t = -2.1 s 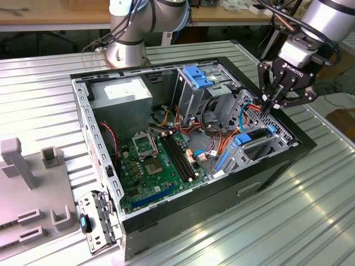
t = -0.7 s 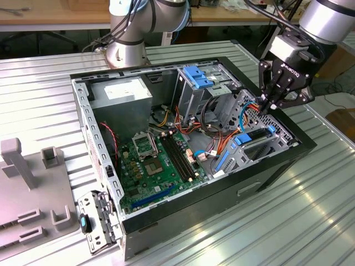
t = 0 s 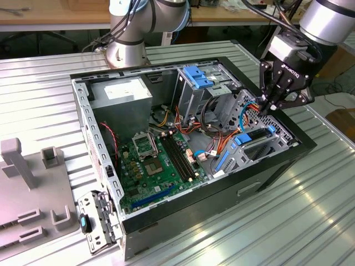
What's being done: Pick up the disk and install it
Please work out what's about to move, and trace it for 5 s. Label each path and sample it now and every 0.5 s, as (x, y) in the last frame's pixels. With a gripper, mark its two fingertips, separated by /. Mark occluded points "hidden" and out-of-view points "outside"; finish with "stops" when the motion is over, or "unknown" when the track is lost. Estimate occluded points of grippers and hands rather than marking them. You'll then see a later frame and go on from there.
red-orange SATA power cable: (250, 110) (251, 113) (251, 115) stops
gripper: (265, 110)/(267, 112) (268, 115)/(270, 117) (266, 118)/(268, 120) (267, 120)/(269, 122) stops

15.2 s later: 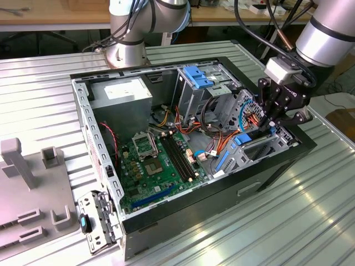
gripper: (264, 125)/(266, 127) (264, 124)/(266, 126) (264, 125)/(266, 127) (263, 125)/(265, 127) (263, 126)/(265, 128) (263, 126)/(265, 128) (264, 122)/(268, 126) (267, 123)/(267, 123) (273, 114)/(273, 115) (271, 109)/(272, 109) (272, 100)/(272, 101)

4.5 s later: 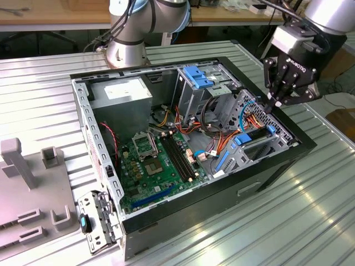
gripper: (271, 109)/(272, 109) (272, 100)/(272, 101) (263, 91)/(264, 91) (265, 92)/(265, 93) (257, 90)/(267, 96) (254, 91)/(265, 98) (258, 95)/(269, 101) (261, 99)/(269, 103) (265, 101)/(265, 101) (266, 102)/(266, 102) (268, 104)/(271, 106)

